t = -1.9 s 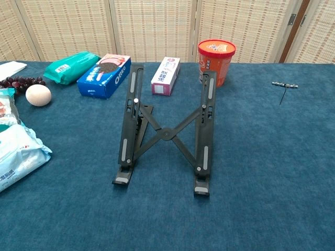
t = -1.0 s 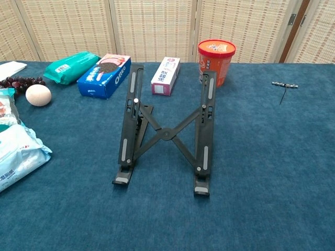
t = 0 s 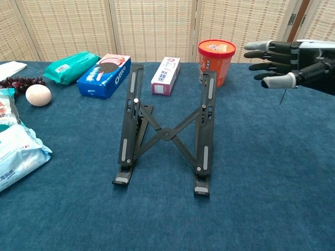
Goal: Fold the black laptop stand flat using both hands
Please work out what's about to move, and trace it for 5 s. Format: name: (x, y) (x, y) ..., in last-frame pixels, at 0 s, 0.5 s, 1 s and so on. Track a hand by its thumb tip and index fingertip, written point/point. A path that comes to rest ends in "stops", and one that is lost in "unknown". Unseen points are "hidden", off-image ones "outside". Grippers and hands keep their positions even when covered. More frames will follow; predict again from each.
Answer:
black folding laptop stand: (166, 129) (165, 129) (162, 129) (161, 127) (159, 134) (159, 135) (159, 135) (158, 138) stops
right robot hand: (263, 83)/(245, 47) (221, 80)/(210, 53) (205, 67)/(194, 46) (223, 60)/(191, 28) (241, 80)/(189, 29) (235, 95)/(193, 41) (223, 116)/(190, 68) (216, 141)/(183, 94) (215, 155)/(181, 105) (250, 130)/(213, 73) (312, 86)/(272, 23)

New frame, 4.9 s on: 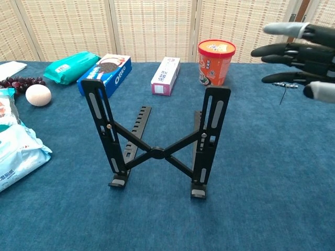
black folding laptop stand: (159, 138) (159, 138) (159, 138) (159, 138) (158, 140) (158, 141) (158, 141) (158, 141) (160, 134) (161, 143) (161, 151)
left robot hand: outside (14, 119)/(61, 71) (50, 122)/(102, 90) (74, 131)/(129, 108) (83, 137)/(137, 117) (73, 117)/(127, 96) (39, 89)/(93, 61) (16, 71)/(69, 39) (12, 69)/(60, 33) (25, 89)/(62, 44) (57, 117)/(85, 68)
right robot hand: (306, 91)/(264, 29) (334, 66)/(299, 1) (334, 71)/(303, 8) (334, 75)/(309, 12) (334, 77)/(315, 12) (328, 98)/(297, 32) (275, 133)/(240, 64) (219, 141)/(194, 76) (204, 117)/(194, 63) (229, 91)/(222, 31) (248, 107)/(228, 40)

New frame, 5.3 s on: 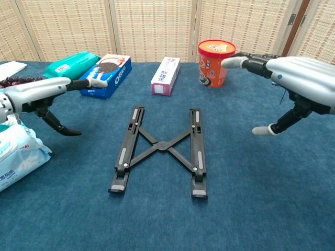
black folding laptop stand: (161, 151) (161, 151) (161, 151) (161, 151) (159, 151) (157, 150) (155, 148) (153, 146) stops
left robot hand: (81, 133)/(106, 84) (96, 137)/(120, 90) (104, 140)/(126, 94) (111, 144)/(131, 98) (115, 146)/(133, 101) (120, 147)/(136, 101) (124, 147)/(140, 101) (124, 145)/(140, 98) (105, 130)/(122, 81) (78, 112)/(93, 60) (65, 106)/(77, 54)
right robot hand: (253, 131)/(222, 64) (235, 147)/(204, 86) (224, 156)/(195, 98) (214, 161)/(185, 106) (206, 160)/(176, 107) (198, 159)/(168, 106) (190, 156)/(160, 103) (187, 151)/(158, 97) (197, 141)/(159, 90) (201, 136)/(149, 96) (193, 143)/(134, 119)

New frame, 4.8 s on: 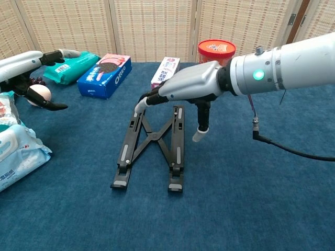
black folding laptop stand: (152, 146) (152, 146) (152, 146) (149, 146) (146, 145) (143, 144) (142, 144) (142, 144) (142, 144) (142, 143) (146, 142)
left robot hand: (67, 107)/(80, 54) (62, 105)/(72, 53) (57, 106)/(66, 54) (56, 106)/(65, 55) (56, 106)/(64, 54) (55, 106)/(64, 54) (54, 106)/(63, 54) (54, 105)/(63, 54) (53, 104)/(60, 53) stops
right robot hand: (194, 140)/(136, 111) (192, 149)/(132, 131) (186, 153)/(125, 140) (181, 154)/(121, 142) (175, 154)/(117, 141) (168, 152)/(114, 139) (164, 150)/(112, 136) (170, 152)/(113, 139) (170, 155)/(115, 145) (160, 153)/(107, 140) (160, 146)/(108, 130)

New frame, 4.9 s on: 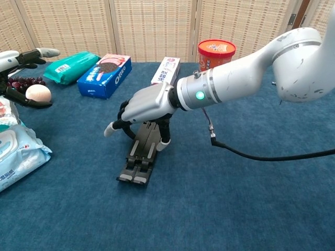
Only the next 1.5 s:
left robot hand: (52, 104)/(59, 53) (45, 104)/(54, 50) (17, 94)/(28, 40) outside
right robot hand: (158, 150)/(106, 135) (168, 133)/(118, 109) (239, 105)/(196, 63) outside

